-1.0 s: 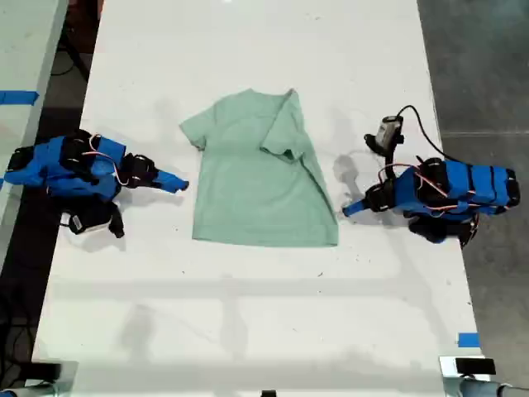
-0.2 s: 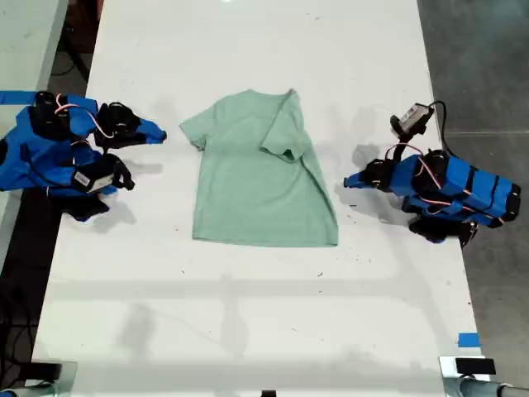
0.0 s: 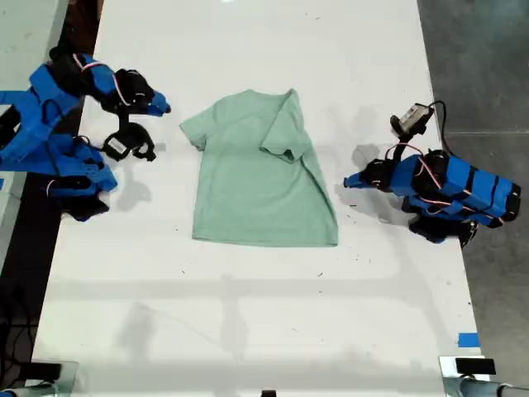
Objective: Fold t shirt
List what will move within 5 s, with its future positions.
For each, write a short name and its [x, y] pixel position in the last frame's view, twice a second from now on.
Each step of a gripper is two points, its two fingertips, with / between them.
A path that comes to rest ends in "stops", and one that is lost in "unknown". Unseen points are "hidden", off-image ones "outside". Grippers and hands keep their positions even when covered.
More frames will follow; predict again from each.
robot's left gripper: [170, 116]/[172, 116] [185, 113]/[193, 111] [184, 131]/[190, 130] [184, 124]/[184, 124] [229, 114]/[229, 114] [248, 151]/[254, 150] [243, 119]/[250, 117] [176, 75]/[176, 74] [179, 148]/[179, 148] [179, 153]/[179, 153] [179, 153]/[179, 153]

